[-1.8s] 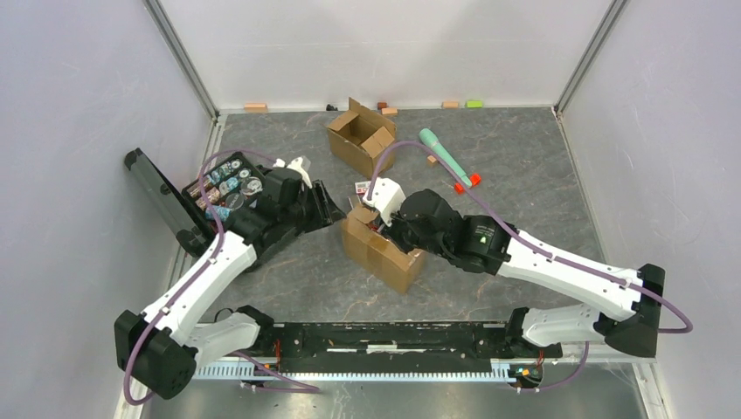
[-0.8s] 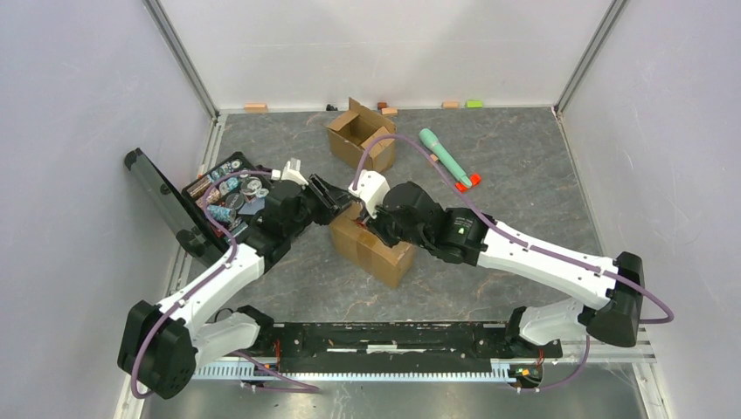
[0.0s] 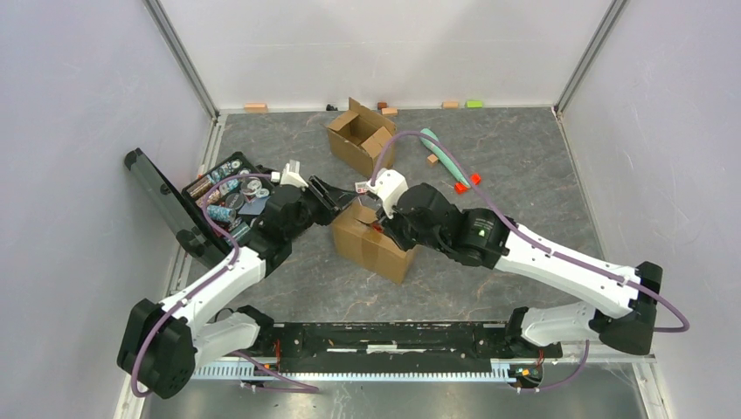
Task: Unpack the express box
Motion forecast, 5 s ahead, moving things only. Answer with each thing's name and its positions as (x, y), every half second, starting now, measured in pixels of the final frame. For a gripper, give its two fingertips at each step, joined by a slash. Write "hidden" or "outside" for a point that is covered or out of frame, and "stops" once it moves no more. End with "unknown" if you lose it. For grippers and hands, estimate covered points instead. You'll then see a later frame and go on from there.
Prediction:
taped cardboard box: (374, 243) (372, 238) (364, 235) (365, 236) (368, 237) (368, 237) (362, 239) (354, 242) stops
robot's left gripper: (349, 200)/(355, 193) (348, 189)/(356, 183) (355, 185)/(362, 178) (352, 195)/(358, 187) (354, 194)/(360, 186) (357, 192)/(363, 185) (359, 191)/(365, 184) (360, 187)/(368, 180) (357, 196)/(364, 189) stops
robot's right gripper: (387, 228)/(391, 224) (386, 228)/(390, 223) (374, 221)/(379, 217) (375, 220)/(380, 216) (382, 223)/(387, 219) (385, 228)/(389, 223) (385, 233)/(389, 228) (358, 229)/(363, 225) (360, 228)/(365, 224) (366, 231)/(371, 227) (367, 234)/(372, 230)

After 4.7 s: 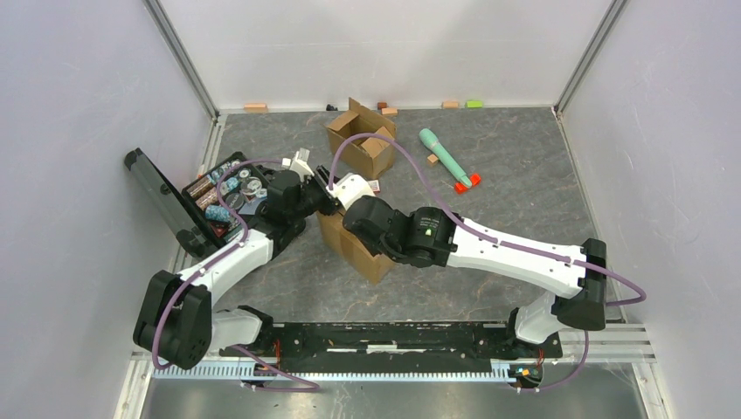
robot's left gripper: (356, 194)/(362, 188) (355, 195)/(361, 189) (355, 195)/(361, 189) (355, 195)/(361, 189) (355, 195)/(360, 189) (354, 194)/(359, 188) (353, 192)/(358, 186) (351, 194)/(364, 187) (372, 202)/(377, 211) (391, 252)/(388, 264) (391, 272)/(390, 278)
robot's right gripper: (367, 233)/(372, 229) (374, 239)/(379, 234) (381, 244)/(386, 239) (387, 249)/(392, 245) (392, 254)/(397, 250) (414, 274)/(419, 269) (427, 281)/(431, 276) (426, 261)/(430, 256) (416, 268)/(419, 263) (405, 279)/(406, 274) (401, 279)/(403, 274)

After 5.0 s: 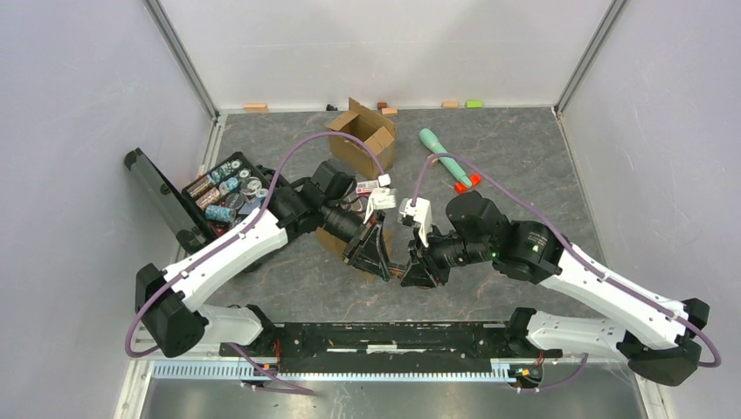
red box cutter: (388, 267) (391, 252) (398, 223) (399, 219) (397, 219) (394, 222) (389, 227) (386, 235) stops
robot's left gripper: (391, 272)/(390, 278) (388, 250)/(388, 253) (393, 226)/(392, 228) (395, 223)/(394, 225) (396, 224)/(396, 226) (346, 200)/(363, 202) (320, 227)/(345, 226) (325, 237)/(347, 229) stops
robot's right gripper: (401, 279)/(403, 274) (402, 250)/(421, 222) (402, 219)/(416, 202) (396, 217)/(398, 211) (397, 212)/(398, 209) (401, 217)/(405, 214) (390, 220)/(394, 215) (386, 229)/(390, 224) (379, 231)/(383, 226) (383, 232)/(388, 227) (386, 238)/(391, 232)

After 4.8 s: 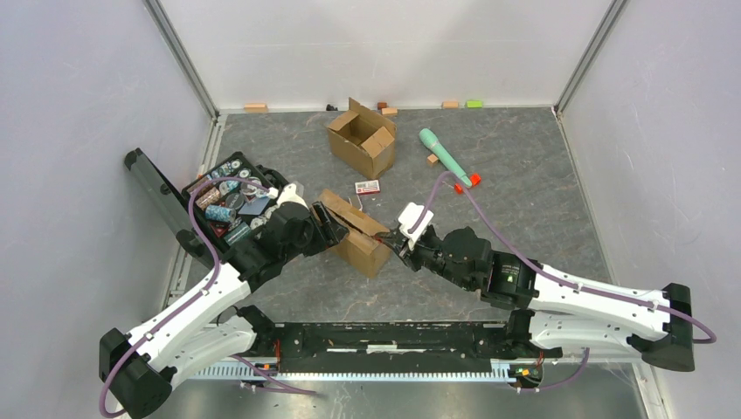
taped cardboard box: (355, 234) (355, 234) (355, 234) (359, 238) (362, 242) (360, 242) (362, 244) (369, 240) (372, 237) (383, 235) (388, 238)
red box cutter: (388, 238) (388, 241) (388, 241) (392, 245) (397, 250) (395, 251) (400, 247) (409, 241) (414, 237) (425, 225) (413, 224)
robot's left gripper: (328, 237)/(345, 229) (327, 237)/(344, 228) (327, 237)/(344, 228) (324, 238)/(341, 228) (326, 238)/(343, 229) (325, 238)/(341, 228) (315, 235)/(337, 224) (312, 213)/(338, 209) (326, 206)/(343, 206) (333, 211)/(341, 210) (334, 223)/(339, 222)
robot's right gripper: (385, 236)/(389, 231) (389, 240)/(394, 235) (387, 240)/(392, 235) (394, 242)/(399, 237) (402, 249)/(407, 243) (396, 251)/(401, 246) (403, 243)/(408, 238) (412, 239)/(417, 234) (417, 236)/(422, 231) (433, 223)/(439, 220) (412, 216)/(417, 212)

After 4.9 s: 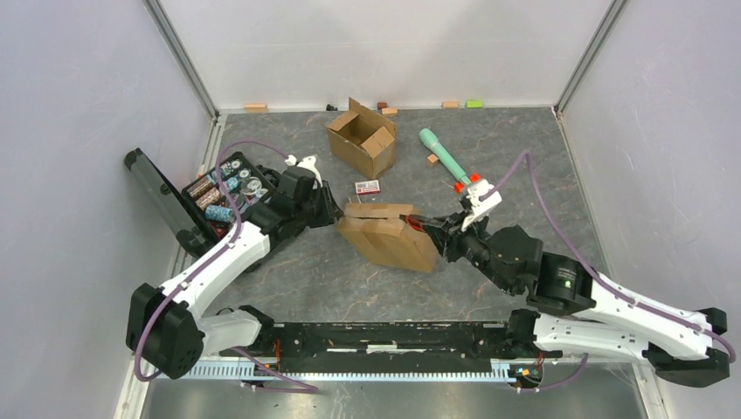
red box cutter: (419, 222) (393, 228) (368, 234) (383, 243) (403, 249) (423, 242) (441, 234) (426, 235) (406, 239) (396, 243) (391, 246)
robot's left gripper: (336, 215)/(341, 214) (340, 264)/(345, 263) (329, 248)/(340, 245) (319, 198)/(343, 191) (355, 203)/(374, 201) (358, 224)/(370, 223) (342, 227)/(364, 225) (365, 211)/(388, 215) (369, 226)/(387, 229) (361, 228)/(380, 228) (364, 229)/(386, 229)
robot's right gripper: (425, 221)/(431, 218) (386, 215)/(391, 211) (373, 232)/(377, 227) (371, 220)/(376, 215) (411, 250)/(416, 245) (434, 234)/(439, 230) (442, 232)/(447, 228) (434, 223)/(439, 217) (409, 232)/(413, 226) (400, 238)/(403, 232) (395, 239)/(398, 233)

